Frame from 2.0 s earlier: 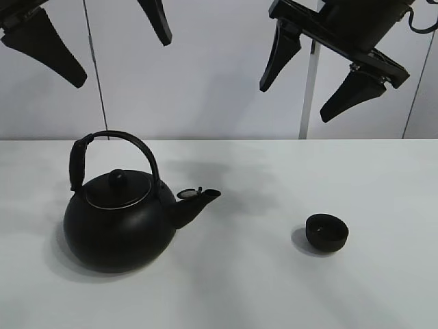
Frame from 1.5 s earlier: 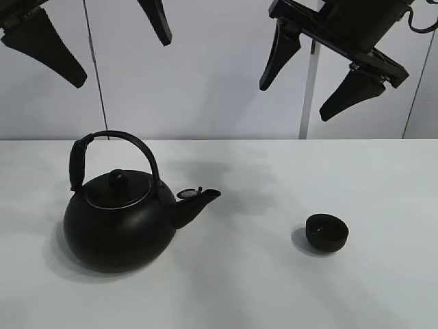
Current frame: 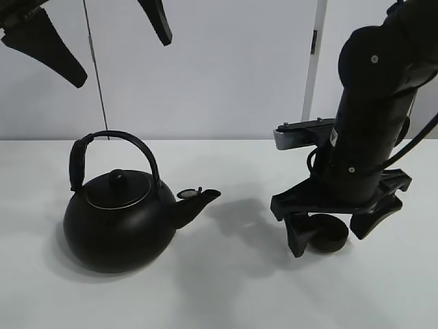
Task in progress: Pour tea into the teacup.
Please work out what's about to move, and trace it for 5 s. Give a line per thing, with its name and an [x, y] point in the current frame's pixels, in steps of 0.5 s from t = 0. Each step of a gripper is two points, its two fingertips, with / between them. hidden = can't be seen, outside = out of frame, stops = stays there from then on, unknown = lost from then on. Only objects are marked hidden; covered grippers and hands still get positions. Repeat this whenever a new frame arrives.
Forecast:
small black teacup: [326, 233] [319, 235] [314, 227] [295, 223] [282, 216] [270, 210] [259, 215] [246, 228] [243, 230] stops
right gripper: [297, 255]/[358, 236] [297, 243]/[334, 237] [292, 234]/[329, 228] [273, 227]/[310, 225] [260, 220]/[297, 219] [248, 214]/[285, 213] [238, 219]/[275, 217] [225, 235]/[263, 230] [218, 238]/[271, 231] [254, 168]/[312, 169] [291, 130]/[351, 132]

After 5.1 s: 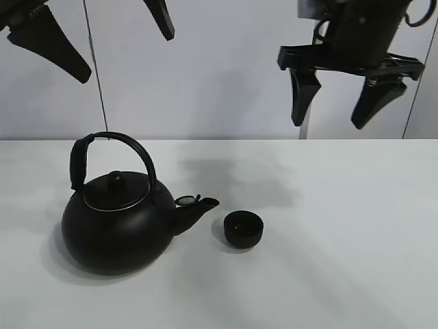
left gripper: [86, 79]/[170, 38] [86, 79]/[170, 38] [86, 79]/[170, 38] [86, 79]/[170, 38] [86, 79]/[170, 38] [86, 79]/[170, 38] [86, 79]/[170, 38] [86, 79]/[170, 38] [80, 73]/[162, 40] outside [86, 64]/[75, 67]
right gripper: [297, 124]/[357, 127] [323, 81]/[389, 97] [321, 62]/[390, 87] [303, 54]/[370, 86] [287, 50]/[354, 84] [287, 50]/[354, 83] [287, 50]/[354, 83] [287, 50]/[354, 83] [287, 49]/[353, 82] [285, 43]/[349, 77] [278, 20]/[337, 55]

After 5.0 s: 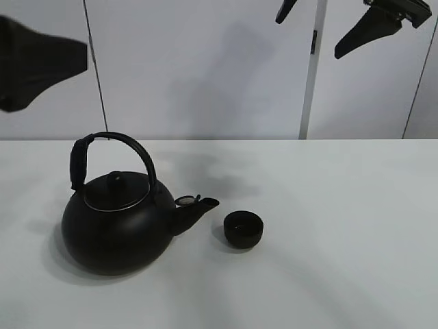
black teapot: [124, 214] [124, 214] [124, 214] [124, 214] [124, 214] [123, 214] [120, 212] [120, 212] [121, 212] [136, 184] [151, 168]
left gripper: [86, 57]/[75, 60] [86, 138]/[74, 139] [98, 156]/[85, 154] [105, 167]/[92, 163] [106, 164]/[93, 160] [110, 164]/[99, 161] [98, 162]/[94, 161] [97, 162]/[94, 161] [101, 160]/[98, 158] [118, 134]/[115, 132] [136, 119]/[133, 117]
right gripper: [279, 21]/[337, 56] [276, 4]/[331, 40] [275, 2]/[330, 37] stops

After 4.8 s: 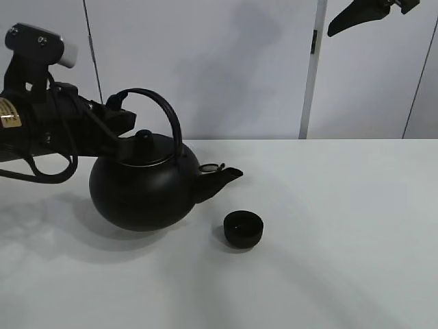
black teapot: [150, 171] [154, 162] [156, 160] [156, 161] [153, 171] [157, 167] [154, 167] [159, 161] [164, 155] stops
left gripper: [134, 121]/[131, 119] [139, 114]/[136, 112] [143, 113]/[140, 111] [146, 115]/[143, 113] [148, 121]/[145, 119] [154, 118]/[151, 116] [154, 118]/[151, 116] [159, 112]/[156, 110] [163, 107]/[161, 105] stops

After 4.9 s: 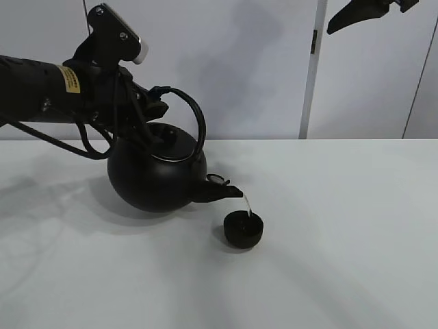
black teapot: [163, 160] [168, 151] [165, 151] [150, 165] [136, 179] [130, 190] [130, 200] [129, 209] stops
left gripper: [166, 110]/[163, 108] [160, 106]/[158, 104] [150, 108]/[147, 106] [131, 120]/[129, 118] [113, 132]/[110, 130] [108, 140]/[104, 138] [112, 147]/[106, 145] [116, 154]/[109, 152] [124, 143]/[111, 140] [114, 120]/[101, 120] [95, 95]/[104, 89]

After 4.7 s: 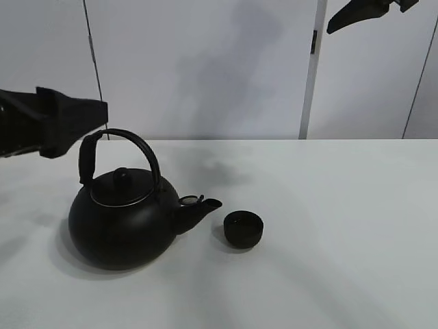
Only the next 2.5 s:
left gripper: [107, 112]/[94, 113] [88, 85]/[109, 75] [69, 58]/[124, 37] [56, 42]/[136, 10] [66, 57]/[139, 14] [78, 83]/[151, 40]
right gripper: [274, 0]/[329, 32] [276, 0]/[331, 33] [278, 0]/[333, 33] [280, 7]/[335, 40] [285, 39]/[347, 72] [270, 57]/[337, 87]

